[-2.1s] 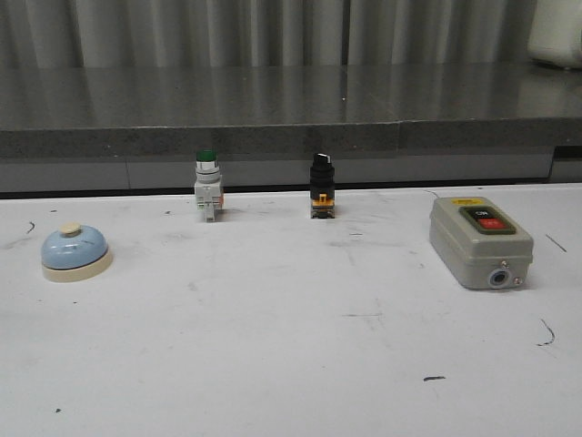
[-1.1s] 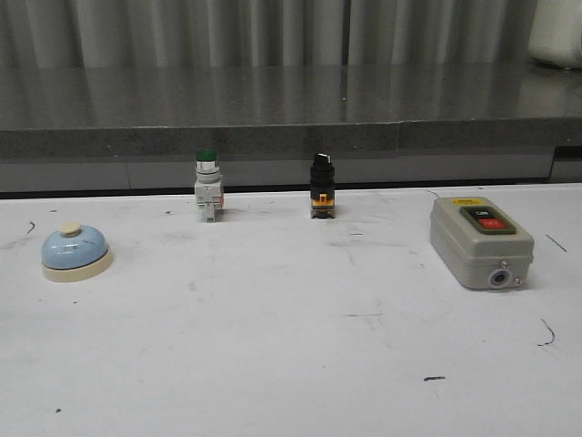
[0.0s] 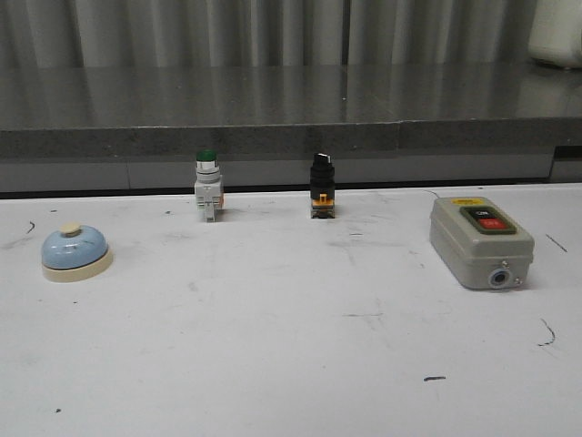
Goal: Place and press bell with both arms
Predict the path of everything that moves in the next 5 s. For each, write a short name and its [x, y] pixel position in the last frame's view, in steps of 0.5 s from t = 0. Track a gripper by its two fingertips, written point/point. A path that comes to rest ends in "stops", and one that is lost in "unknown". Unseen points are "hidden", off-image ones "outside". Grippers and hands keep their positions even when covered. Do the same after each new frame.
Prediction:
blue desk bell with cream base: [76, 252] [76, 252] [76, 252] [76, 252] [76, 252] [76, 252] [76, 252] [75, 253] [100, 251] [213, 246] [252, 269]
robot's left gripper: outside outside outside outside outside outside/[49, 174] [32, 220]/[87, 223] [56, 261]/[110, 265] [61, 264]/[109, 267] [229, 254]/[275, 268] [284, 301]/[332, 324]

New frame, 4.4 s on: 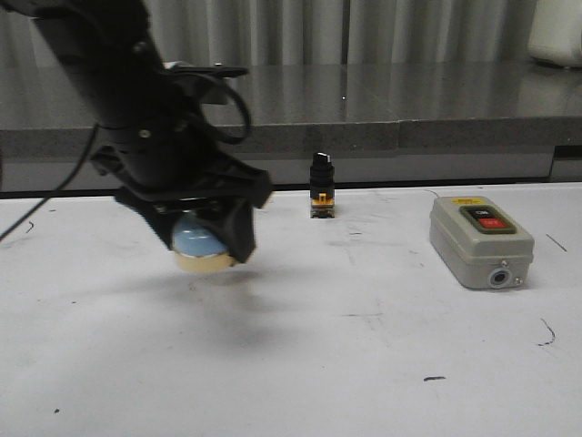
blue desk bell with cream base: [206, 241] [244, 265] [283, 288] [298, 296] stops
robot's left gripper: [189, 249]/[235, 261] [288, 297]/[335, 320] [282, 299]/[334, 325] [277, 209]/[339, 228] [58, 54]/[123, 53] outside outside stops
robot's right gripper: outside outside outside outside outside outside outside [379, 117]/[379, 117] [301, 260]/[301, 260] [335, 155]/[335, 155] outside

